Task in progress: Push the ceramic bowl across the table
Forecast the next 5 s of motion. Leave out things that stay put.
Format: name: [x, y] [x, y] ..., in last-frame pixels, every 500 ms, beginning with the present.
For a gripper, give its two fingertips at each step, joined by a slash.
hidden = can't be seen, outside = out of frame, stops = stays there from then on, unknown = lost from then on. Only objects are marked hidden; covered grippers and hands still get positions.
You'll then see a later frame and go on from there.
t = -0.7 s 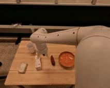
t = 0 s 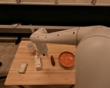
orange ceramic bowl: [67, 60] [67, 60] [67, 60] [67, 60] [67, 60] [67, 60] [67, 60] [67, 60] [68, 60] [69, 60] [72, 61]
robot's right gripper: [39, 58]/[49, 57] [39, 58]/[49, 57] [39, 58]/[49, 57] [39, 58]/[49, 57] [39, 58]/[49, 57] [45, 58]/[55, 57] [53, 57]/[62, 57] [57, 58]/[66, 59] [58, 59]/[67, 60] [60, 59]/[68, 60] [62, 59]/[71, 60]

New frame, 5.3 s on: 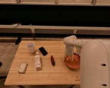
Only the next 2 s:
orange ceramic bowl: [73, 61] [75, 62] [76, 62] [77, 62] [78, 63]
robot's right gripper: [64, 59]/[73, 61] [66, 59]/[75, 61] [67, 58]/[76, 61] [68, 58]/[77, 61] [69, 58]/[78, 61]

